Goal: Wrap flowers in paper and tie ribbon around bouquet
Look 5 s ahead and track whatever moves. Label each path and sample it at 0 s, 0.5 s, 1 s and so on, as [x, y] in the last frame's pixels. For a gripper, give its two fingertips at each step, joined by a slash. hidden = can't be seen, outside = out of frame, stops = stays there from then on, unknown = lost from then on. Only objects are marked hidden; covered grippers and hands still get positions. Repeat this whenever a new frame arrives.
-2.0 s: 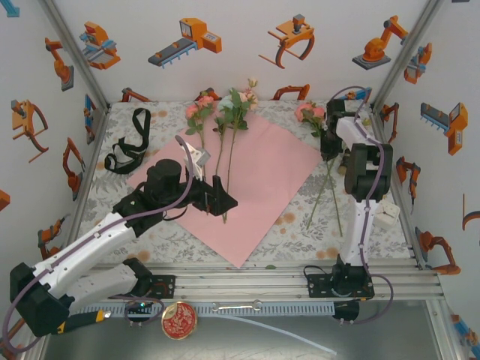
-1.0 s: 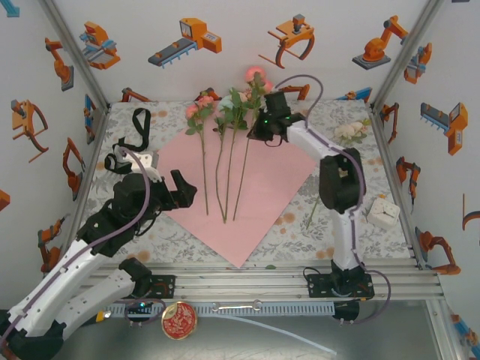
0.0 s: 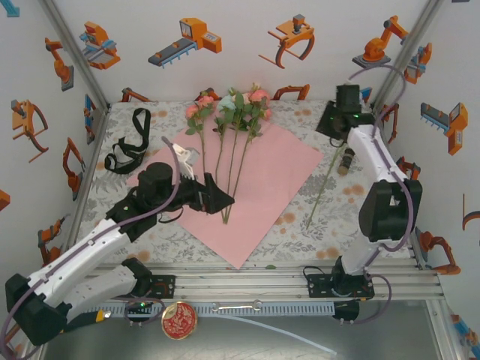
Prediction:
cream white flower stem: [336, 161] [336, 161] [336, 162] [322, 158] [290, 149] [257, 140] [238, 135] stops
robot's left gripper: [211, 180]/[228, 184] [228, 187]/[244, 196] [222, 184]/[240, 194] [212, 182]/[233, 190] [161, 177]/[187, 173] [159, 187]/[184, 181] [173, 200]/[193, 191] [185, 235]/[198, 218] [179, 230]/[188, 217] [188, 221]/[192, 212] [201, 218]/[202, 216]
robot's right gripper: [323, 120]/[332, 124] [339, 142]/[348, 145] [339, 146]/[343, 147] [339, 139]/[339, 139] [282, 102]/[282, 102] [242, 118]/[243, 119] [254, 103]/[263, 105] [280, 190]/[295, 196] [270, 223]/[284, 232] [270, 217]/[283, 227] [260, 212]/[275, 204]

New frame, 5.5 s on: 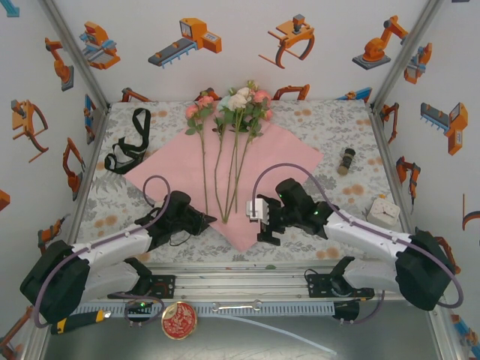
pink and purple wrapping paper: [229, 174] [229, 174] [229, 172] [229, 172] [231, 175] [234, 182] [237, 184] stops
robot's left gripper: [204, 213]/[204, 213] [203, 212]/[203, 212] [191, 201]/[201, 189] [192, 197]/[210, 219] [215, 206]/[226, 226] [228, 223]/[229, 224] [226, 215]/[231, 222] [223, 217]/[226, 219] [210, 209]/[223, 217] [221, 216]/[229, 222] [215, 211]/[224, 215]
robot's right gripper: [251, 237]/[251, 214] [250, 251]/[246, 229] [241, 230]/[241, 230] [245, 216]/[245, 216] [243, 215]/[243, 215] [254, 222]/[254, 222] [251, 220]/[255, 206] [251, 210]/[257, 200] [260, 197]/[275, 187] [270, 213]/[288, 205] [268, 199]/[269, 198]

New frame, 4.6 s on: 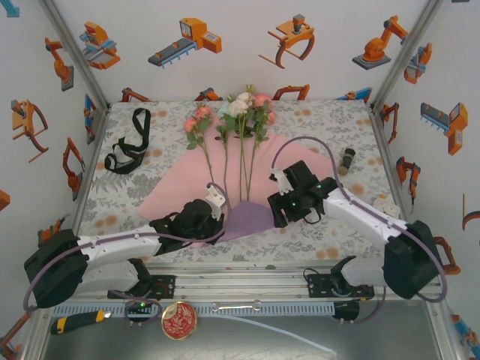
robot's left gripper: [223, 218]/[227, 221] [211, 208]/[224, 214] [219, 199]/[231, 204] [223, 214]/[230, 217] [220, 212]/[229, 215] [211, 208]/[225, 212] [229, 224]/[238, 228] [217, 221]/[225, 223] [205, 222]/[213, 223] [204, 222]/[212, 223] [203, 221]/[210, 221]
robot's right gripper: [272, 214]/[285, 208] [268, 200]/[271, 199] [268, 198]/[272, 197] [270, 194]/[281, 192] [264, 214]/[273, 215] [296, 209]/[306, 212] [256, 216]/[266, 216] [264, 206]/[274, 207] [289, 200]/[300, 202] [240, 216]/[252, 214] [269, 211]/[281, 212]

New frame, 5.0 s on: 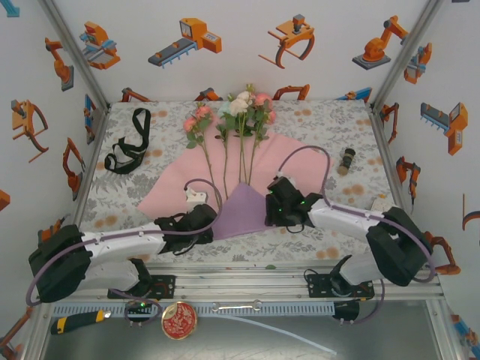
pink and purple wrapping paper: [236, 184] [236, 184] [236, 184] [237, 184] [240, 183] [241, 182] [242, 181] [244, 180] [249, 178] [253, 177] [255, 177]
robot's left gripper: [203, 221]/[210, 221] [185, 223]/[204, 222] [118, 212]/[131, 195] [131, 207]/[140, 189] [159, 201]/[167, 186] [164, 218]/[171, 206] [172, 199]/[173, 198] [188, 191]/[188, 190] [204, 176]/[204, 175] [210, 174]/[210, 174] [223, 169]/[223, 169]
robot's right gripper: [268, 212]/[280, 212] [287, 200]/[300, 201] [226, 201]/[238, 197] [230, 201]/[242, 195] [234, 198]/[246, 193] [235, 197]/[248, 192] [232, 204]/[245, 200] [219, 209]/[232, 205] [218, 210]/[232, 205] [227, 206]/[240, 202] [212, 211]/[225, 210]

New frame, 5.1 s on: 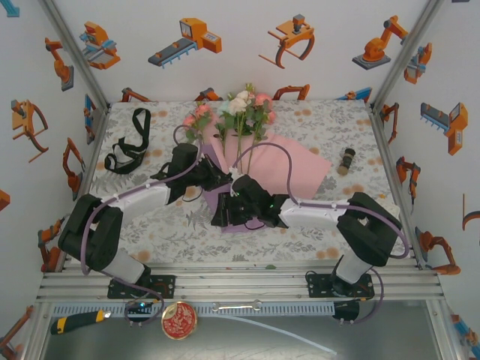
robot's left gripper: [225, 170]/[225, 169] [198, 157]/[212, 151] [193, 169]/[199, 167] [198, 161]/[203, 159] [184, 143]/[187, 140] [189, 140]/[195, 137] [228, 196]/[236, 196] [246, 202]/[254, 203] stops
robot's right gripper: [213, 210]/[223, 209] [238, 213]/[238, 213] [234, 211]/[243, 212] [211, 200]/[219, 198] [227, 212]/[233, 211] [237, 195]/[245, 195] [264, 187]/[278, 189] [318, 169]/[338, 180] [303, 172]/[320, 182] [294, 203]/[308, 214] [296, 195]/[311, 208]

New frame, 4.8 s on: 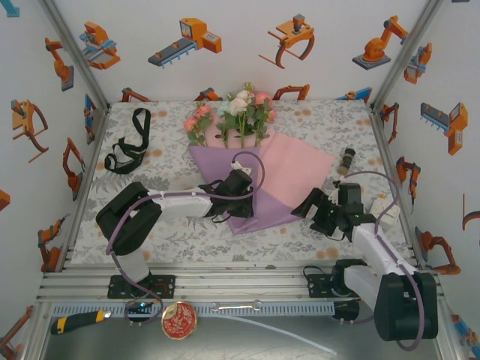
pink and purple wrapping paper: [254, 175] [255, 173] [254, 171] [254, 170] [251, 167] [243, 165] [236, 167] [235, 168] [233, 170] [231, 173] [229, 175]
robot's left gripper: [248, 201]/[255, 202] [249, 201]/[255, 202] [252, 201]/[258, 202] [252, 201]/[258, 201] [251, 200]/[257, 201] [246, 197]/[253, 197] [230, 184]/[239, 182] [213, 176]/[225, 167] [215, 175]/[221, 170] [207, 184]/[207, 184] [206, 195]/[208, 194]
robot's right gripper: [300, 204]/[315, 217] [294, 194]/[307, 206] [284, 197]/[294, 206] [278, 192]/[289, 196] [271, 198]/[271, 198] [263, 206]/[266, 206] [250, 210]/[252, 210] [239, 217]/[244, 213] [237, 219]/[243, 215] [238, 222]/[247, 214] [230, 204]/[239, 198]

